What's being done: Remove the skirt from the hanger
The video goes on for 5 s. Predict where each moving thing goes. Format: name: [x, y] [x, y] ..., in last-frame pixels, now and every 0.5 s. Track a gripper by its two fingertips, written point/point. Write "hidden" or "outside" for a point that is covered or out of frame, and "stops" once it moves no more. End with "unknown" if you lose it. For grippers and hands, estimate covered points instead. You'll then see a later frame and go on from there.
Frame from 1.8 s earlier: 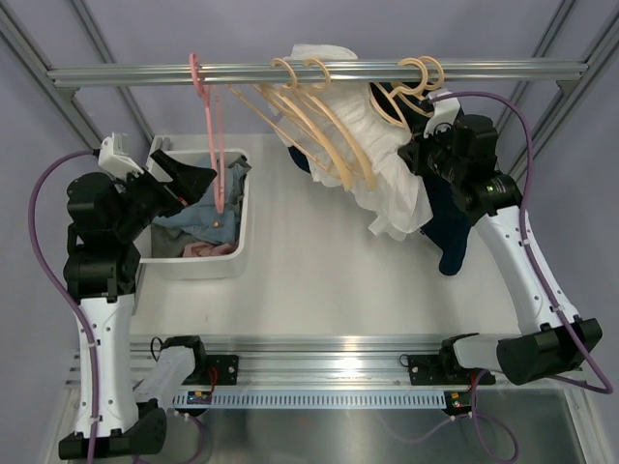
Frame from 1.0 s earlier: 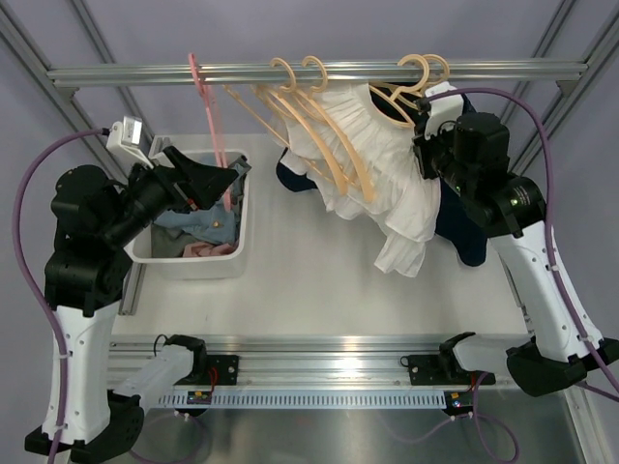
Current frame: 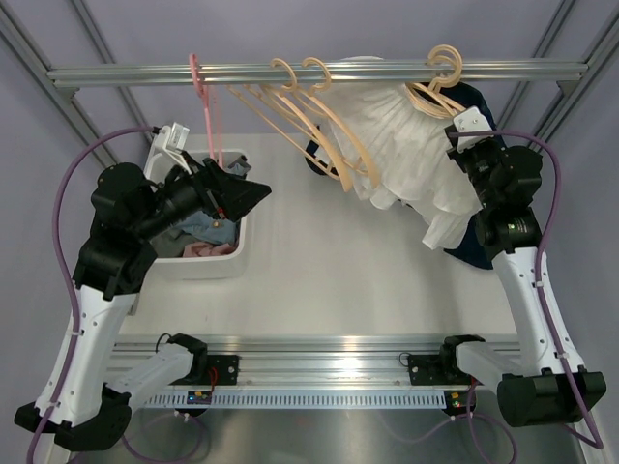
white ruffled skirt: [401, 150] [394, 160] [420, 180] [418, 236] [410, 255] [404, 260] [397, 263] [399, 259] [370, 201] [371, 230] [362, 245]
beige plastic hanger: [420, 99] [418, 109] [443, 131] [437, 179] [428, 197] [423, 202] [417, 203] [396, 191] [373, 161] [365, 178] [349, 186]
robot's left gripper: [246, 179]/[270, 187] [292, 174]/[318, 194] [386, 164]/[421, 188] [395, 174]/[431, 199] [406, 166]/[442, 193] [419, 177]/[452, 201] [432, 184]/[446, 194] [412, 180]/[414, 182] [376, 151]/[379, 152] [383, 185]/[385, 186] [357, 176]/[357, 177]
robot's right gripper: [462, 128]/[468, 125] [457, 136]/[461, 132] [484, 174]/[490, 171] [468, 224]/[473, 222] [457, 238]/[462, 236] [452, 243]/[456, 241] [451, 245]/[455, 243] [434, 233]/[474, 222] [421, 231]/[456, 224] [457, 212]/[500, 207] [417, 247]/[449, 235]

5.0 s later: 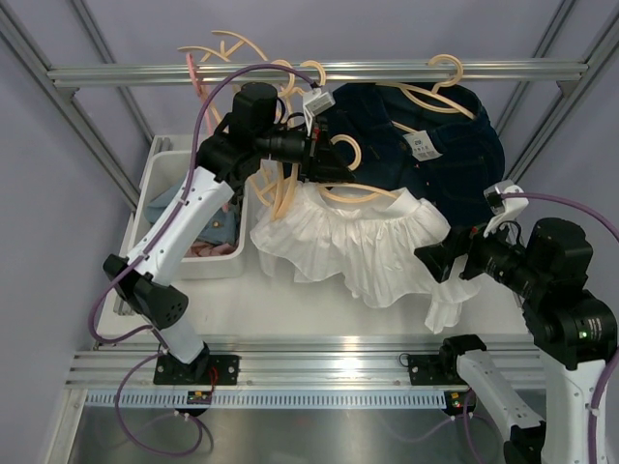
white ruffled skirt: [360, 245] [356, 244] [369, 233] [440, 288] [503, 351] [446, 310] [370, 278] [364, 319] [368, 328] [368, 340] [368, 351]
beige plastic hanger: [346, 186] [338, 176] [344, 163] hidden hidden [517, 362] hidden hidden hidden hidden [372, 324]
robot's left gripper: [355, 176]/[356, 177] [345, 164]/[345, 166] [344, 148]/[344, 149] [358, 125]/[359, 126] [342, 70]/[342, 70] [384, 122]/[388, 129] [368, 133]/[377, 144] [385, 190]/[396, 204] [396, 248]/[409, 262] [382, 329]/[387, 335] [371, 346]/[373, 349]
robot's right gripper: [417, 249]/[448, 236] [420, 261]/[438, 252] [452, 254]/[452, 254] [501, 265]/[501, 265] [536, 304]/[536, 304] [476, 248]/[476, 248] [410, 238]/[410, 238] [402, 301]/[423, 304] [450, 287]/[475, 287] [467, 277]/[494, 285] [432, 267]/[463, 276]

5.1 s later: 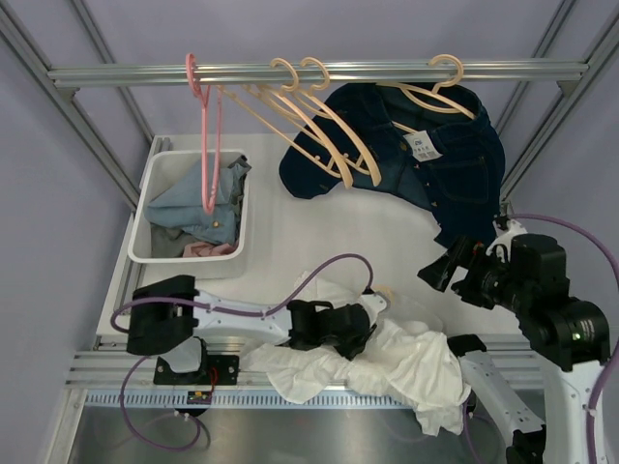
white ruffled skirt: [368, 354] [366, 356] [363, 358] [360, 361] [363, 365] [363, 366] [356, 350] [351, 345] [348, 349] stops
beige plastic hanger: [372, 324] [372, 326] hidden hidden hidden hidden hidden [358, 316] stops
robot's left gripper: [359, 343]/[363, 347] [326, 295]/[346, 317] [317, 268]/[338, 292] [304, 265]/[325, 290] [299, 265]/[319, 290] [303, 269]/[324, 294] [282, 228]/[313, 241] [273, 232]/[302, 244] [281, 242]/[308, 254] [294, 245]/[321, 258] [296, 250]/[321, 265]
robot's right gripper: [421, 273]/[452, 284] [391, 288]/[420, 301] [376, 304]/[406, 318] [363, 350]/[397, 355] [357, 363]/[390, 369] [369, 356]/[369, 356] [364, 296]/[364, 296] [332, 351]/[339, 347] [340, 307]/[373, 306] [363, 300]/[387, 309] [355, 295]/[375, 303]

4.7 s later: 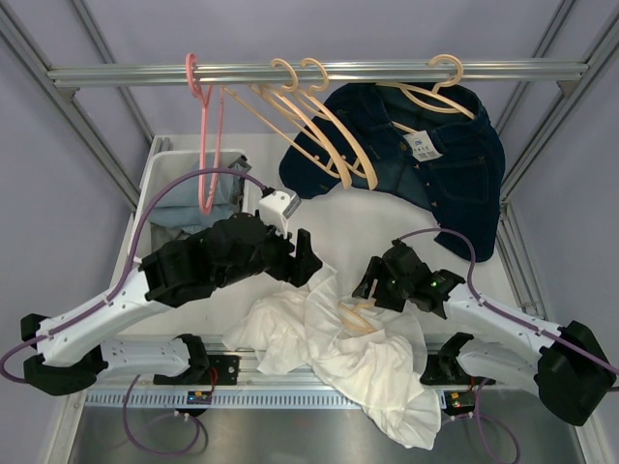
white ruffled skirt: [345, 351] [345, 351] [344, 351] [343, 339] [356, 336] [370, 343] [370, 343] [337, 322] [297, 297] [281, 296] [278, 307]
beige plastic hanger: [356, 318] [355, 318] [355, 317] [358, 301] [363, 290] [367, 289] [363, 284] [339, 269] [310, 251] [294, 251] [284, 261]
robot's left gripper: [296, 249]/[321, 263] [296, 251]/[321, 266] [299, 253]/[324, 268] [301, 254]/[325, 268] [332, 241]/[360, 257] [344, 257]/[366, 278] [357, 257]/[382, 276] [375, 269]/[376, 270] [325, 238]/[326, 239] [295, 247]/[295, 248] [293, 258]/[293, 259]
robot's right gripper: [355, 295]/[376, 304] [358, 296]/[377, 304] [362, 300]/[379, 307] [366, 287]/[366, 287] [372, 259]/[372, 259] [375, 261]/[376, 260] [374, 251]/[374, 251] [375, 251]/[375, 251] [380, 248]/[404, 241] [385, 278]/[405, 258] [370, 316]/[376, 289]

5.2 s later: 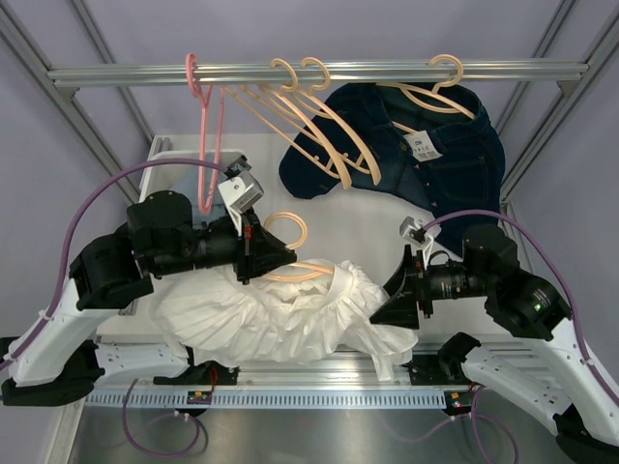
white ruffled skirt: [277, 313] [272, 312] [268, 312] [289, 307] [315, 300] [353, 308] [351, 322] [346, 328] stops
beige plastic hanger: [280, 266] [274, 263] [269, 261] [272, 255] [275, 248] hidden [334, 295] hidden hidden [340, 301] [340, 301]
robot's left gripper: [296, 255]/[296, 256] [298, 251]/[299, 252] [282, 250]/[283, 251] [278, 232]/[279, 232] [266, 232]/[267, 233] [175, 216]/[175, 216] [342, 240]/[351, 249] [352, 319]/[362, 331] [331, 317]/[351, 337] [290, 296]/[313, 306] [283, 281]/[306, 290]
robot's right gripper: [370, 317]/[372, 299] [380, 309]/[382, 299] [373, 318]/[379, 294] [378, 279]/[378, 279] [411, 265]/[412, 265] [434, 280]/[435, 281] [386, 300]/[399, 297] [413, 293]/[444, 301] [381, 276]/[413, 281] [350, 266]/[374, 268] [338, 275]/[347, 277]

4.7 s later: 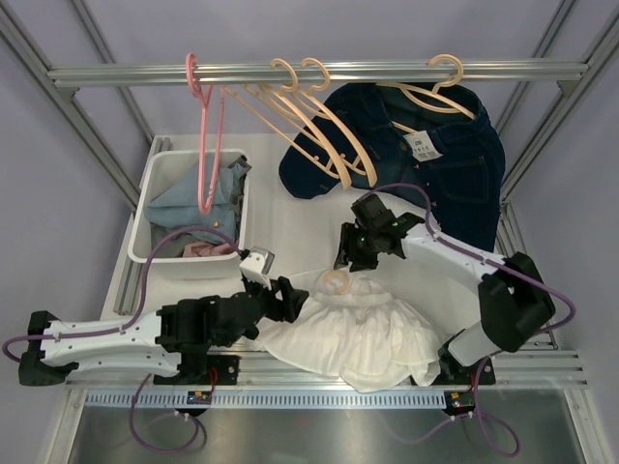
white ruffled skirt: [350, 330] [350, 330] [350, 330] [351, 322] [348, 311] [349, 319] [350, 324] [361, 346] [357, 357] [342, 332] [341, 312]
beige plastic hanger: [340, 301] [340, 301] [339, 300] [339, 281] [343, 258] [348, 269] [351, 277] [354, 279] [347, 277] [332, 260] [324, 242]
robot's left gripper: [284, 284]/[307, 292] [282, 281]/[306, 290] [282, 281]/[305, 290] [279, 282]/[303, 292] [311, 267]/[338, 282] [329, 253]/[355, 274] [336, 252]/[361, 273] [349, 250]/[371, 270] [358, 261]/[359, 262] [326, 237]/[328, 239] [326, 222]/[328, 223]
robot's right gripper: [336, 267]/[351, 270] [340, 275]/[350, 276] [338, 281]/[349, 281] [350, 273]/[350, 273] [354, 238]/[354, 238] [363, 246]/[363, 246] [361, 254]/[361, 254] [362, 257]/[362, 257] [360, 249]/[378, 244] [382, 277]/[411, 267] [378, 308]/[400, 288]

